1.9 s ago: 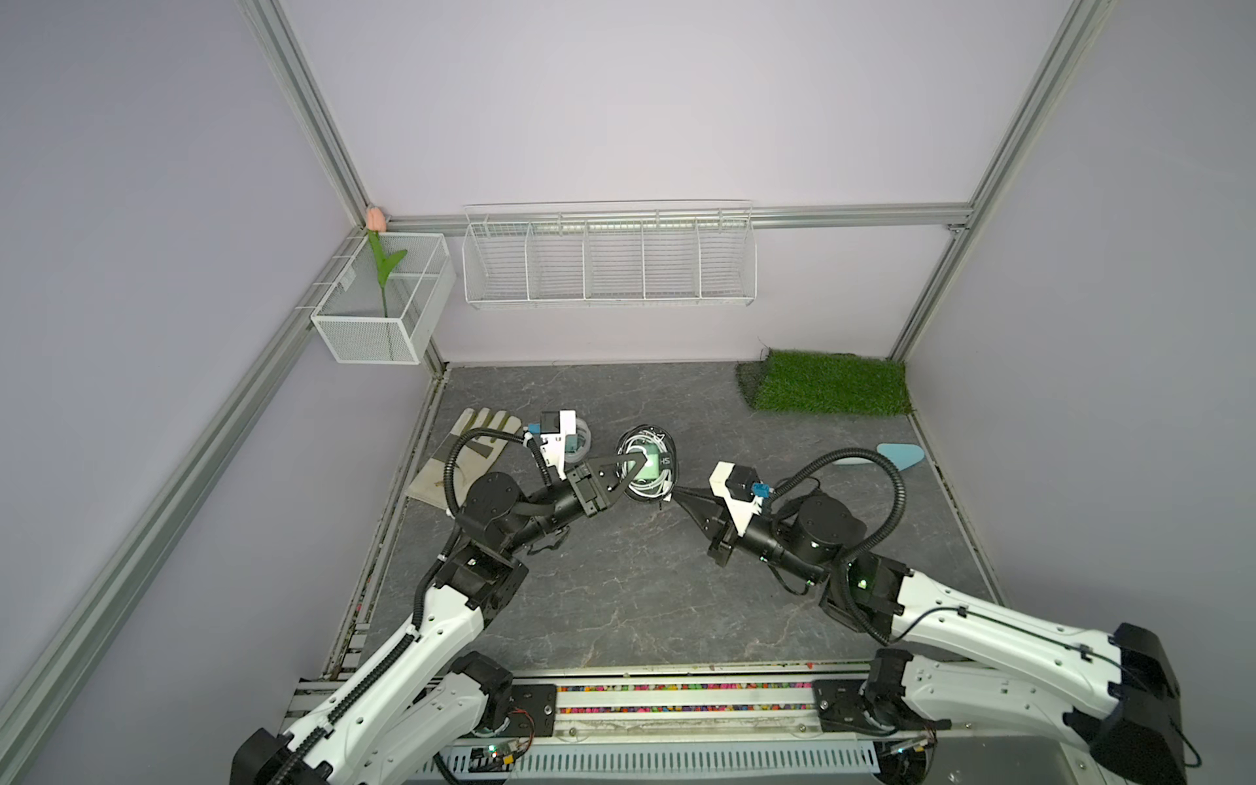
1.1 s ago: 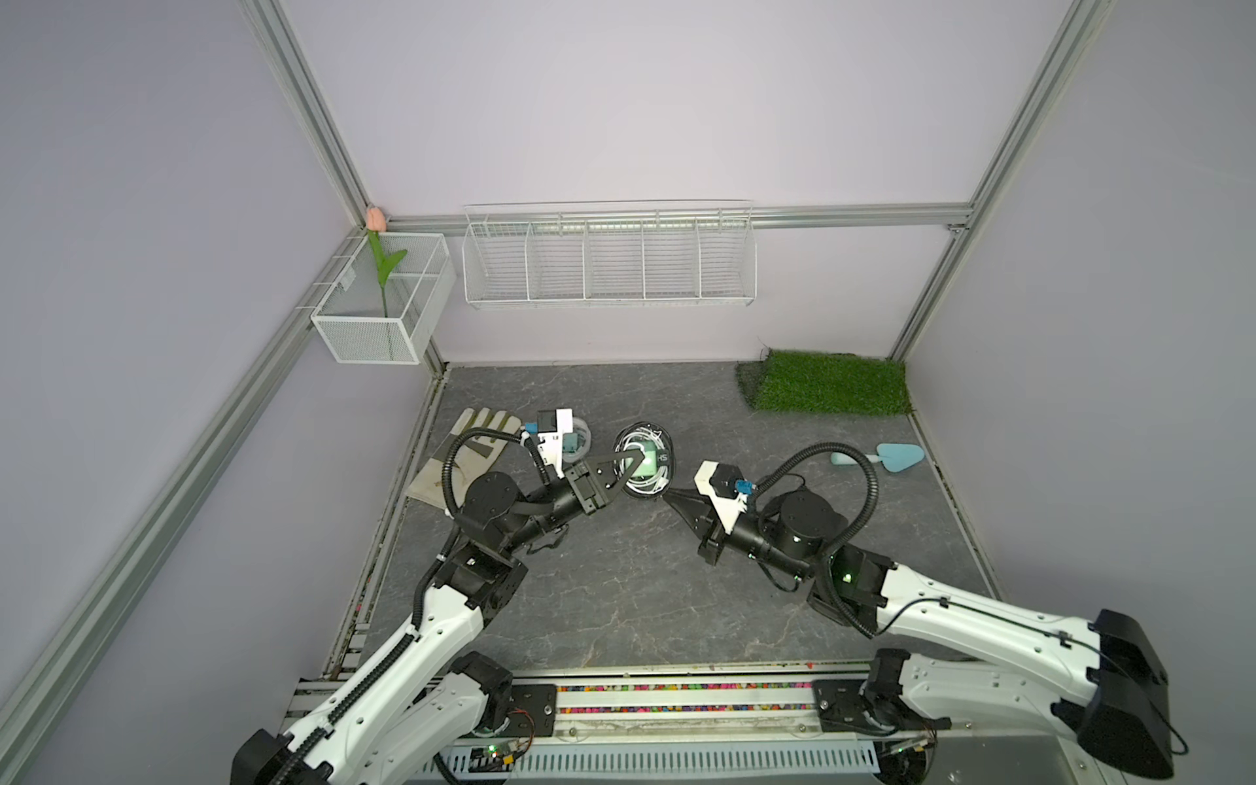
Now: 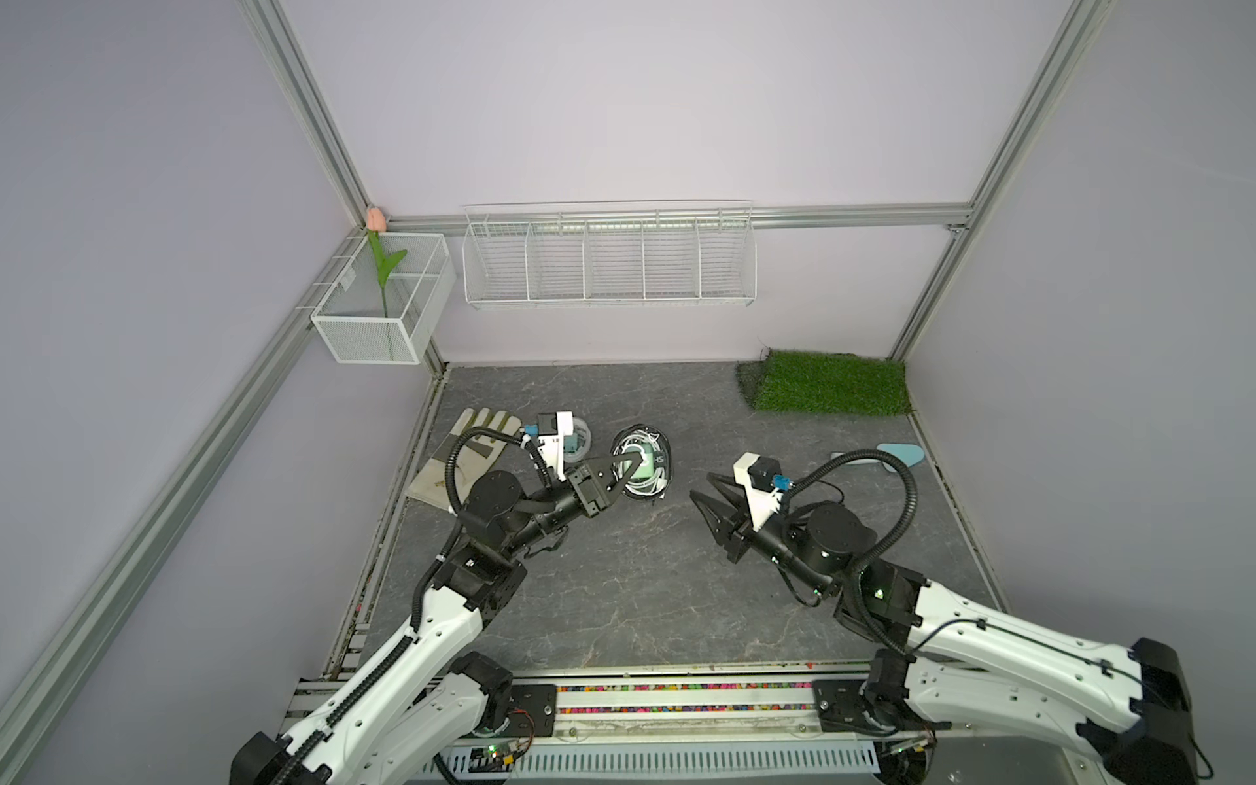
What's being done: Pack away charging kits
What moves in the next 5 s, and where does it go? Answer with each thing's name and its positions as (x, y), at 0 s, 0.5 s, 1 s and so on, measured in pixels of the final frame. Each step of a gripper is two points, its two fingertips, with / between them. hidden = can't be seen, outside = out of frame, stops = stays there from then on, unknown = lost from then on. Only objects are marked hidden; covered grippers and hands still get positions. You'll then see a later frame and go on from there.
robot's right gripper: (690, 493)/(706, 478) (694, 502)/(713, 484) (691, 501)/(711, 480) (676, 490)/(691, 467) (665, 487)/(677, 465) (681, 488)/(694, 465) (667, 492)/(680, 470) (672, 489)/(685, 467) (667, 491)/(679, 470) (662, 488)/(675, 467) (682, 488)/(700, 469)

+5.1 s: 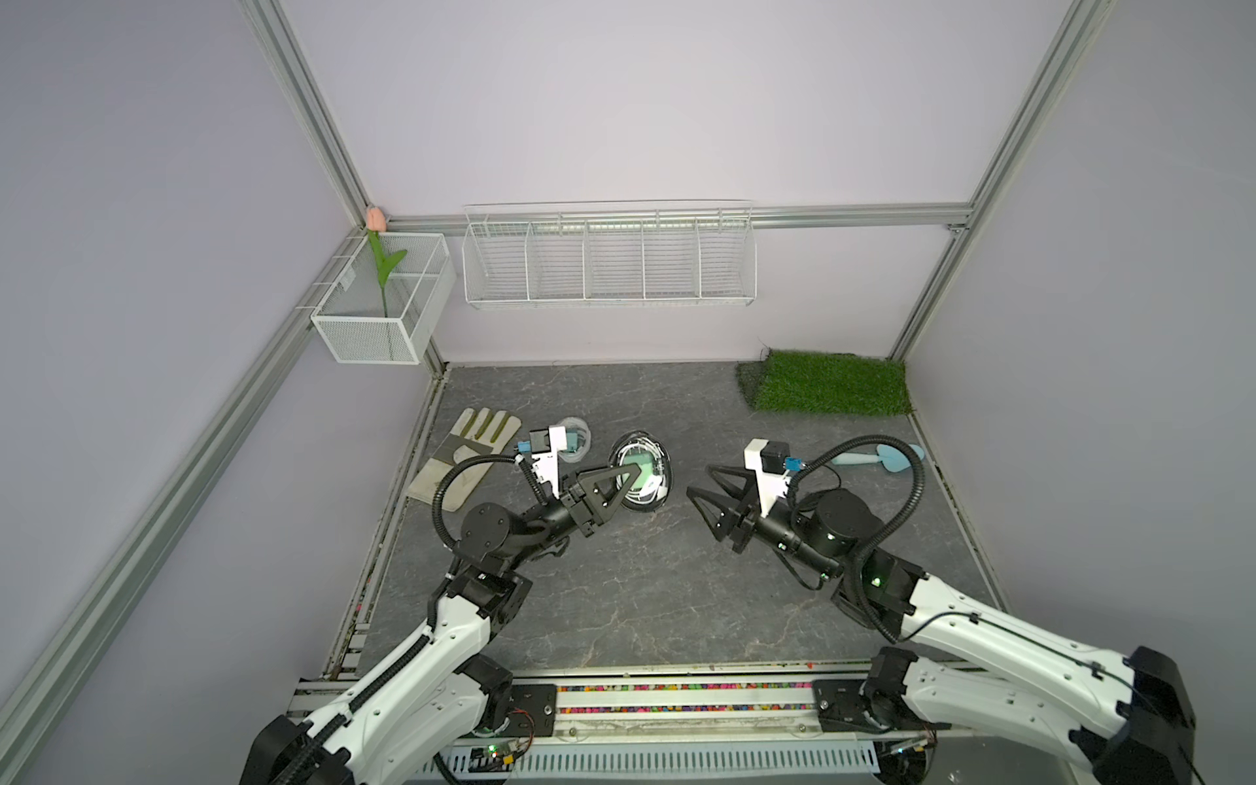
robot's left gripper: (633, 464)/(636, 467) (633, 474)/(634, 480) (631, 477)/(633, 483) (636, 474)/(638, 479) (637, 465)/(640, 474) (632, 475)/(645, 494) (632, 474)/(648, 494) (639, 475)/(642, 480) stops
robot's right gripper: (687, 489)/(706, 469) (662, 499)/(677, 479) (666, 496)/(680, 475) (655, 493)/(664, 479) (645, 485)/(646, 483) (658, 480)/(660, 477) (663, 510)/(665, 507) (639, 500)/(642, 497) (667, 499)/(677, 488) (665, 499)/(670, 493) (656, 498)/(659, 495)

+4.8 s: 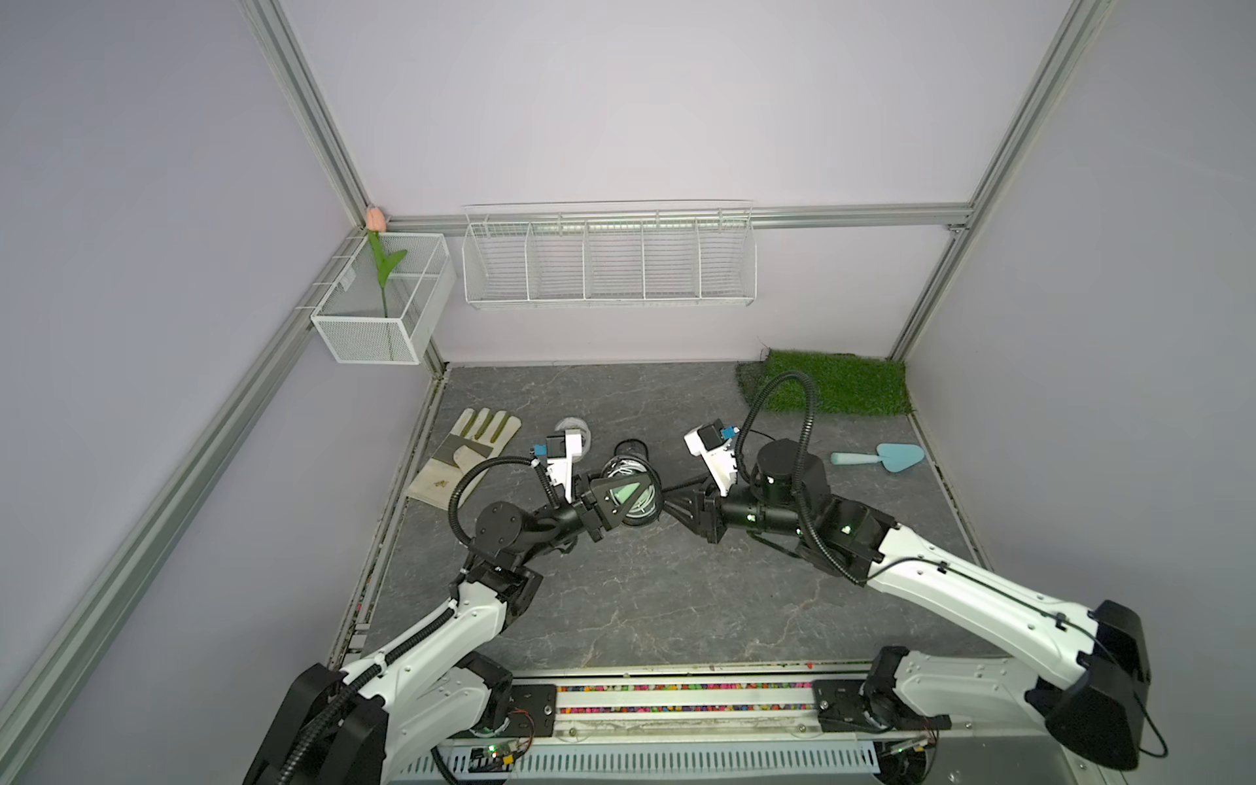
clear black-rimmed pouch with green charger: (630, 491) (628, 486) (627, 482) (625, 478) (624, 476) (622, 473) (613, 460) (607, 453) (597, 448) (597, 452) (606, 453)
robot's left gripper: (643, 471)/(647, 477) (640, 467)/(644, 474) (631, 452)/(636, 458) (636, 459)/(641, 466) (636, 459)/(642, 466) (633, 451)/(640, 459) (620, 441)/(629, 448) (615, 430)/(623, 437) (608, 423)/(614, 429) (603, 423)/(608, 428) (612, 428)/(616, 434)
robot's right gripper: (655, 501)/(661, 494) (653, 493)/(654, 492) (641, 474)/(641, 474) (652, 483)/(653, 483) (650, 482)/(651, 482) (645, 474)/(646, 473) (630, 457)/(630, 457) (623, 450)/(624, 450) (616, 451)/(617, 451) (608, 461)/(615, 456) (652, 501)/(667, 485)

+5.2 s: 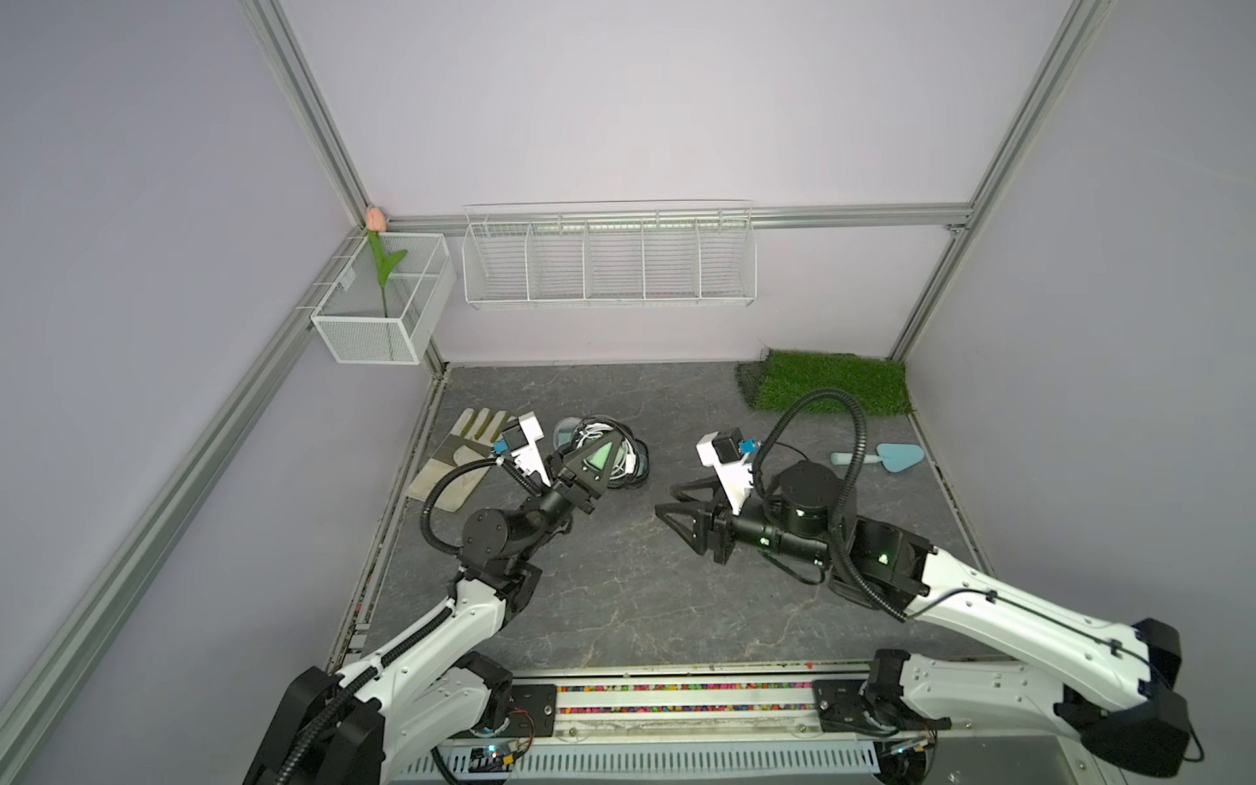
clear black-rimmed pouch with green charger: (610, 453) (606, 453) (600, 453) (597, 455) (608, 463) (630, 464) (664, 471) (707, 458) (706, 436) (694, 441) (691, 452)
robot's left gripper: (612, 428)/(617, 434) (610, 427)/(614, 431) (604, 428)/(608, 432) (595, 429)/(600, 432) (614, 439)/(618, 443) (644, 445)/(650, 452) (688, 464)/(693, 474) (714, 467)/(727, 499) (694, 437)/(715, 478) (700, 420)/(706, 430) (703, 434)/(709, 445)
robot's right gripper: (655, 510)/(669, 492) (622, 514)/(638, 496) (610, 485)/(626, 471) (617, 478)/(619, 477) (644, 474)/(645, 473) (667, 464)/(668, 463) (693, 445)/(695, 444) (720, 421)/(722, 419) (727, 407)/(729, 406) (712, 415)/(714, 415) (728, 432)/(729, 430)

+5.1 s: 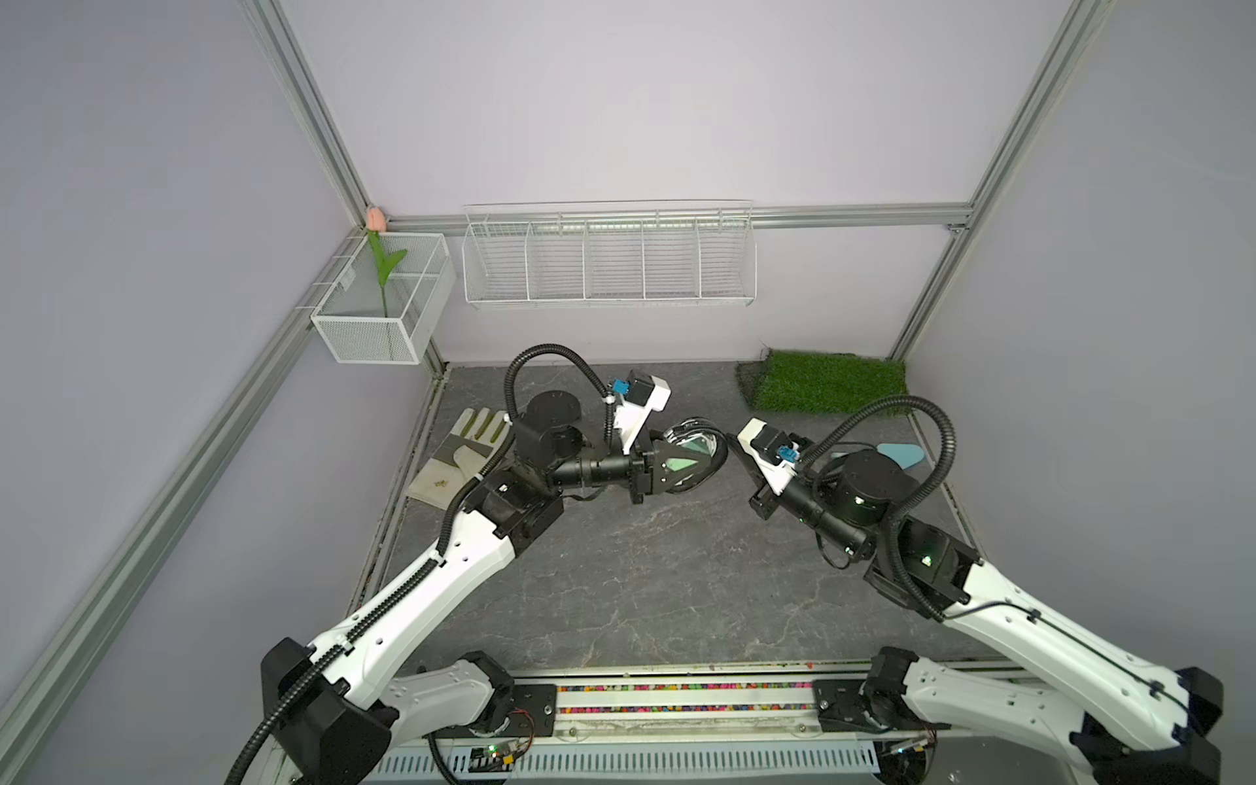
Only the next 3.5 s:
clear black-rimmed pouch with green charger: (691, 455) (693, 481) (701, 485) (691, 493) (681, 502) (671, 510) (664, 514) (657, 516)
robot's left gripper: (701, 448)/(706, 459) (705, 477)/(711, 490) (712, 487)/(718, 499) (710, 485)/(717, 496) (690, 495)/(697, 490) (671, 520)/(696, 498) (563, 503)/(606, 481) (422, 513)/(472, 482)
robot's right gripper: (726, 437)/(727, 436) (721, 452)/(722, 450) (723, 455)/(724, 453) (711, 450)/(721, 430) (799, 432)/(855, 424) (816, 452)/(872, 450) (827, 483)/(873, 484) (831, 459)/(877, 464)

